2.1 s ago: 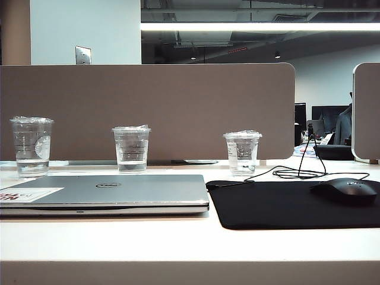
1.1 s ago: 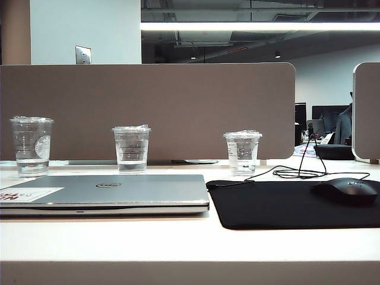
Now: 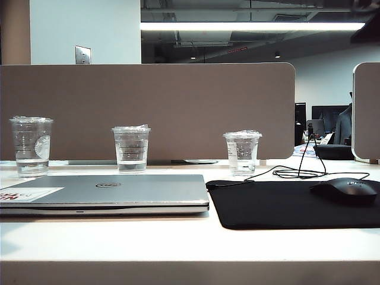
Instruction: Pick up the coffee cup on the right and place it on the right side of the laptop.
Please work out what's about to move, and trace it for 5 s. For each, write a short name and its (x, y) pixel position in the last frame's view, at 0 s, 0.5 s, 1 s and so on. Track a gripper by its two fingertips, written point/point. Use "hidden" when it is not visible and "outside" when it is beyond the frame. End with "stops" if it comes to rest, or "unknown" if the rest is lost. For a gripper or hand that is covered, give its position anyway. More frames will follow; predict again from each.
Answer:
clear plastic cup with white label: (242, 153) (242, 153) (242, 153) (242, 153) (242, 153) (242, 153) (242, 153) (242, 153) (242, 153) (243, 152) (239, 121)
robot's right gripper: (357, 37)/(358, 38) (330, 72)/(332, 72) (291, 97)/(294, 98) (255, 130)/(287, 134) (239, 142)/(269, 145) (233, 148)/(261, 150) (231, 153)/(258, 155) (227, 153)/(254, 155) (226, 156)/(253, 157) (233, 156)/(247, 157) (229, 124)/(242, 126)

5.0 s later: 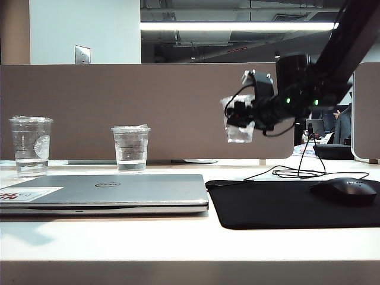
clear plastic cup with white label: (239, 118) (249, 114) (259, 110) (269, 106) (263, 129) (268, 146) (267, 157) (265, 163) stops
robot's right gripper: (229, 121)/(243, 123) (232, 90)/(246, 93) (240, 93)/(255, 96) (253, 111)/(270, 114) (246, 140)/(265, 143) (251, 152)/(270, 154) (251, 165)/(270, 167) (237, 168)/(272, 172) (244, 165)/(278, 169) (264, 158)/(301, 163) (308, 121)/(309, 122)

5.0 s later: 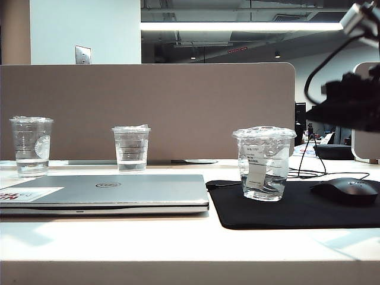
robot's right gripper: (311, 116)/(312, 116) (348, 103)/(349, 103) outside outside outside outside outside outside outside stops

